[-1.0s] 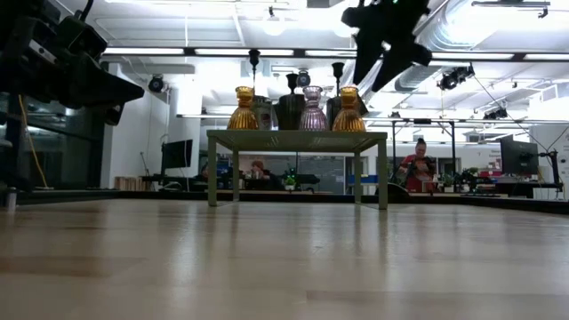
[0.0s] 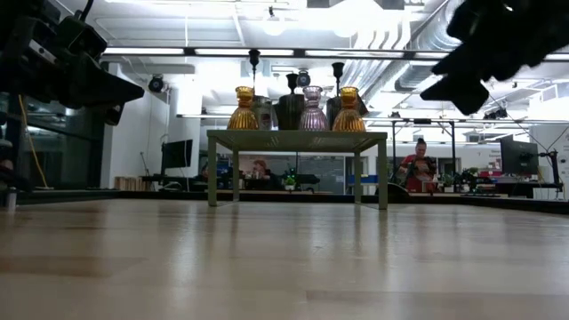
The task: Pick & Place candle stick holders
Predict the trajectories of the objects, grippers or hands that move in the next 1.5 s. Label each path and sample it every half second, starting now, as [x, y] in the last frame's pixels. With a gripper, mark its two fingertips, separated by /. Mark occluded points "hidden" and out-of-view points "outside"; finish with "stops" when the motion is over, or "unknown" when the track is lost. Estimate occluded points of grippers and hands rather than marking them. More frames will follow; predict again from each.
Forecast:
robot's right gripper: [430, 69]/[419, 92] [454, 90]/[454, 91] [470, 86]/[470, 86] [465, 93]/[465, 93]

